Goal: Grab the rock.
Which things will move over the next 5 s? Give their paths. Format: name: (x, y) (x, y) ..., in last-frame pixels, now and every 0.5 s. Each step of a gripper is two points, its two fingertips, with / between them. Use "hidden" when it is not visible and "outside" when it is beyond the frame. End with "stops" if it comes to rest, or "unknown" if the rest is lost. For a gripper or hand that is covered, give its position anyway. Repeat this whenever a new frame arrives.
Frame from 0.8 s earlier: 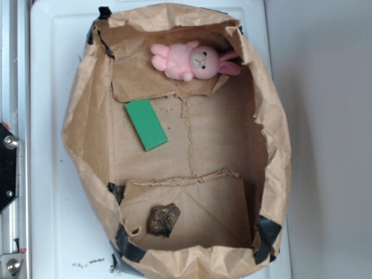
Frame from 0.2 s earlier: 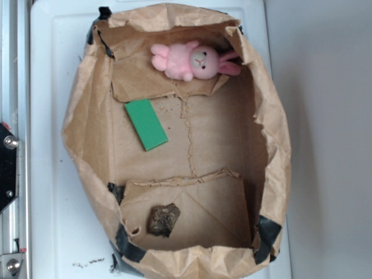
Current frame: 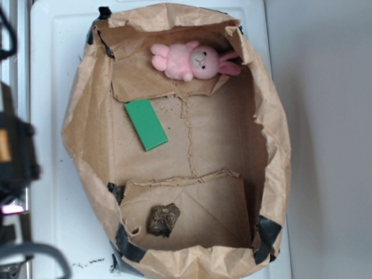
robot gripper: outside outside (148, 96)/(151, 189) (172, 93)/(175, 179) (131, 110)/(145, 192) (128, 115)/(145, 197) (133, 110)/(158, 195) (155, 134)/(174, 209) (162, 153)/(177, 222) (151, 166)/(166, 232) (163, 189)/(171, 241)

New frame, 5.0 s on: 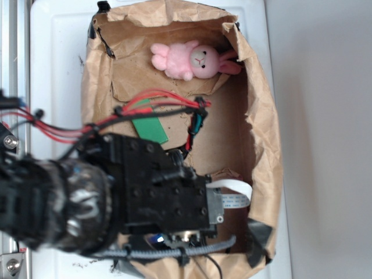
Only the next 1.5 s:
brown rock: hidden hidden (212, 148) (210, 128)
robot gripper: (163, 189)/(171, 241) (160, 203)/(169, 236) (189, 155)/(203, 189) (195, 109)/(217, 147)

